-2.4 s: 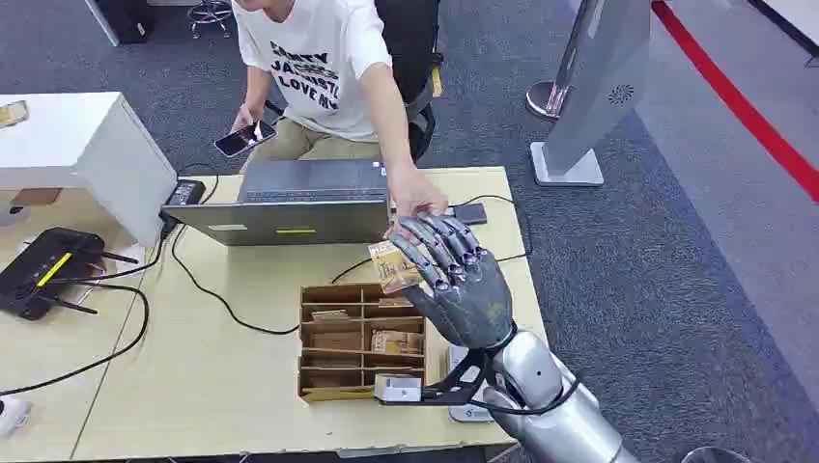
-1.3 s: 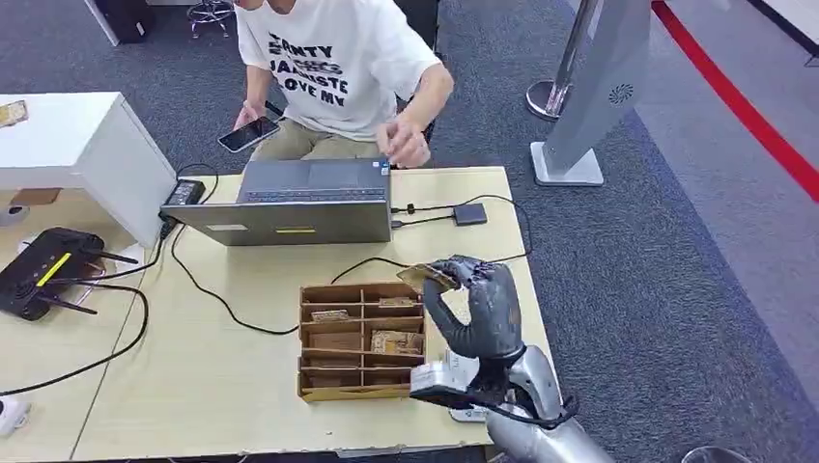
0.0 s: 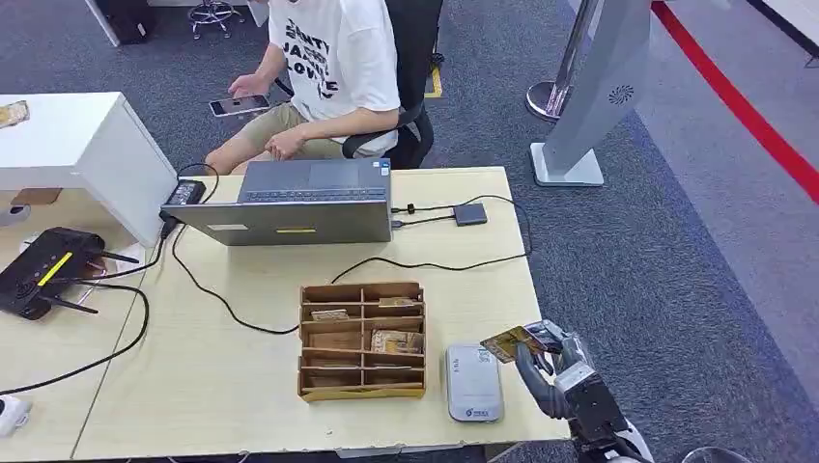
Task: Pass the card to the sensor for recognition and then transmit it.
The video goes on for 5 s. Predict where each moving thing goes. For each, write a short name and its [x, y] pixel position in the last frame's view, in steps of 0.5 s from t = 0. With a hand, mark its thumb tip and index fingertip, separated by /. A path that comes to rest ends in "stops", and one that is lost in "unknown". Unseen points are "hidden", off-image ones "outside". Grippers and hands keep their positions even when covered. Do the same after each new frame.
yellow printed card: [512, 344] [494, 369] [478, 381] [477, 380] [476, 378] stops
robot hand: [521, 348]/[526, 333] [501, 371]/[504, 354] [484, 383]/[486, 364] [481, 382]/[482, 361] stops
human hand on the left: [230, 91]/[237, 102] [230, 95]/[236, 107] [243, 112]/[241, 123] [251, 122]/[248, 133] [234, 100]/[237, 112] [228, 92]/[234, 103] [235, 101]/[237, 113] [249, 120]/[248, 131] [240, 112]/[242, 123] [228, 93]/[233, 105] [228, 95]/[234, 107]
human hand on the right: [269, 146]/[271, 157] [273, 149]/[278, 159] [293, 154]/[300, 163] [300, 156]/[308, 164] [272, 147]/[277, 159] [265, 145]/[269, 157] [280, 150]/[285, 160] [302, 156]/[309, 163] [285, 154]/[287, 162] [264, 145]/[266, 157] [268, 146]/[271, 158]

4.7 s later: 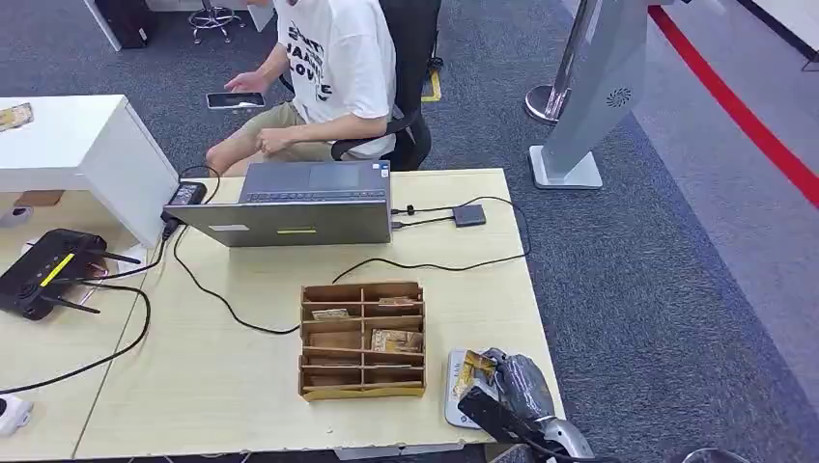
yellow printed card: [476, 373] [476, 373] [476, 373] [476, 373] [486, 351] [494, 334] [485, 315] [457, 286] [428, 262] [407, 230] [421, 181]
robot hand: [481, 376]/[484, 356] [481, 376]/[484, 356] [481, 376]/[484, 356] [484, 376]/[485, 354] [492, 354]/[494, 338] [498, 338]/[500, 326] [485, 324]/[485, 309] [455, 300]/[451, 282] [430, 281]/[425, 262] [407, 268]/[397, 241] [392, 283]/[374, 227]
human hand on the left: [225, 86]/[232, 98] [230, 101]/[235, 113] [239, 113]/[242, 124] [229, 100]/[235, 113] [225, 93]/[232, 106] [230, 99]/[237, 113] [238, 112]/[244, 125] [232, 105]/[235, 119] [225, 98]/[232, 113] [222, 93]/[231, 110] [232, 100]/[241, 115]
human hand on the right: [258, 141]/[264, 153] [274, 150]/[275, 161] [284, 168]/[287, 178] [265, 165]/[266, 175] [275, 135]/[278, 146] [312, 119]/[318, 128] [372, 141]/[383, 148] [395, 180]/[410, 185] [396, 198]/[414, 208] [402, 204]/[421, 216] [426, 170]/[436, 175]

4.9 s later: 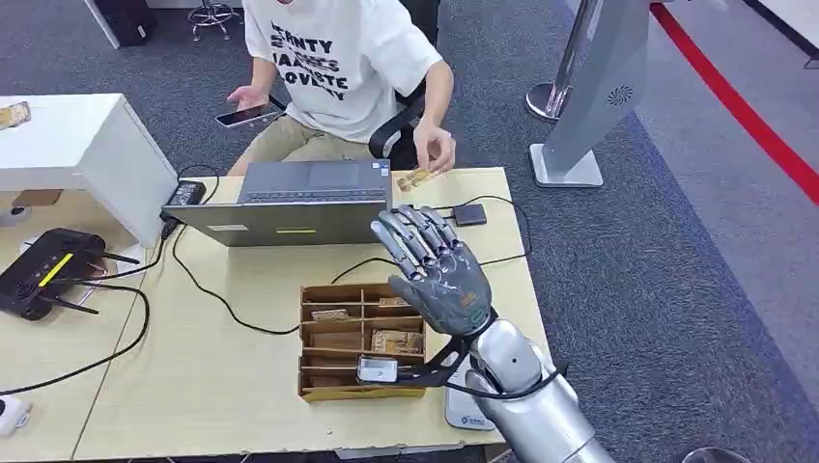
yellow printed card: [417, 178] [434, 192] stops
robot hand: [392, 281]/[375, 225] [393, 289]/[371, 233] [390, 316]/[376, 283] [388, 343]/[381, 333] [356, 343]/[354, 333] [363, 330]/[362, 312] [366, 325]/[365, 307] [371, 327]/[369, 310] [376, 330]/[374, 313] [376, 328]/[370, 308] [380, 324]/[373, 302]
human hand on the left: [228, 98]/[237, 114] [248, 107]/[257, 121] [252, 104]/[254, 116] [256, 100]/[251, 111] [265, 111]/[262, 123] [264, 113]/[262, 124] [250, 97]/[246, 109] [251, 97]/[246, 109] [253, 96]/[247, 109] [233, 98]/[235, 114] [218, 101]/[226, 117]
human hand on the right: [425, 169]/[434, 173] [433, 176]/[445, 185] [362, 152]/[369, 162] [292, 128]/[293, 138] [308, 132]/[310, 146] [307, 132]/[310, 146] [292, 128]/[296, 139] [292, 130]/[297, 141] [293, 132]/[298, 143] [255, 156]/[259, 167] [235, 171]/[238, 182]

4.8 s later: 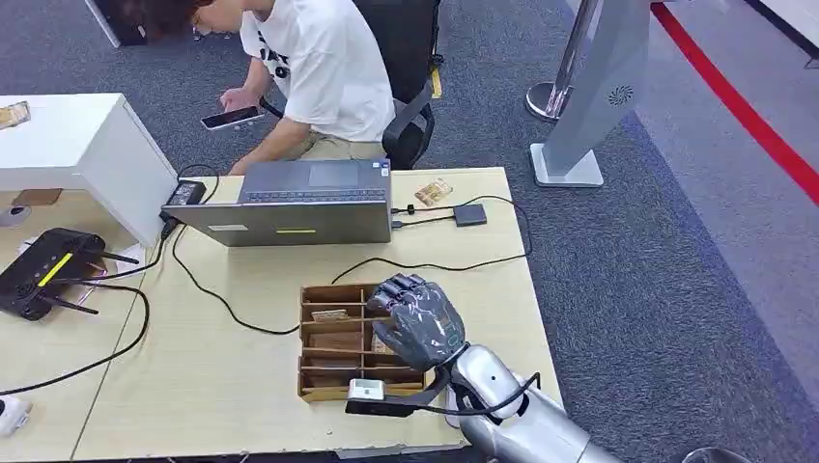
yellow printed card: hidden [397, 304] [397, 304] [398, 303] [400, 303] [399, 297] [401, 283] [420, 257] [439, 249] [426, 213] [413, 204]
robot hand: [376, 326]/[369, 304] [385, 321]/[379, 298] [396, 315]/[390, 295] [404, 312]/[399, 295] [407, 310]/[403, 295] [406, 305]/[404, 289] [409, 293]/[408, 278] [435, 270]/[434, 257] [453, 265]/[453, 252] [437, 233]/[437, 215] [421, 224]/[419, 207]
human hand on the right: [233, 170]/[235, 182] [238, 172]/[241, 183] [275, 151]/[278, 163] [294, 135]/[296, 148] [289, 131]/[290, 144] [305, 138]/[309, 156] [330, 149]/[337, 174] [343, 145]/[353, 172] [415, 148]/[429, 183] [425, 141]/[423, 185] [426, 153]/[414, 190]

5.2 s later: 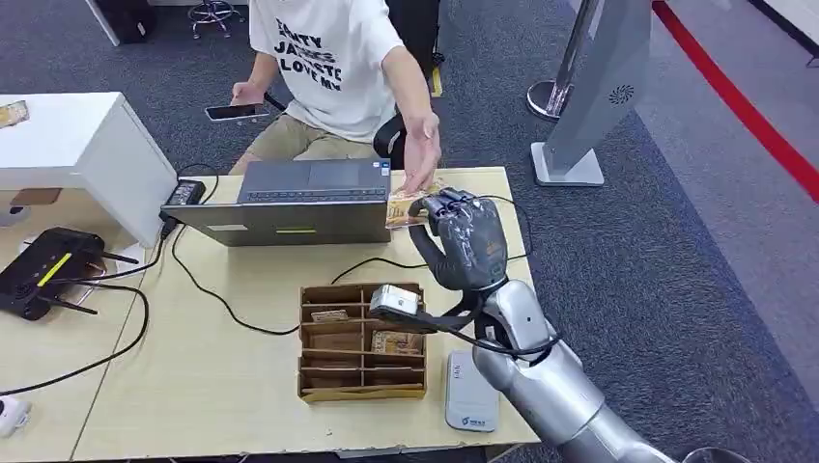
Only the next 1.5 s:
yellow printed card: [407, 208] [395, 173] hidden hidden
robot hand: [415, 226]/[412, 211] [369, 280]/[383, 200] [442, 270]/[405, 200] [515, 259]/[428, 201]
human hand on the right: [424, 162]/[409, 193] [401, 142]/[406, 165] [355, 140]/[359, 159] [309, 138]/[313, 152]

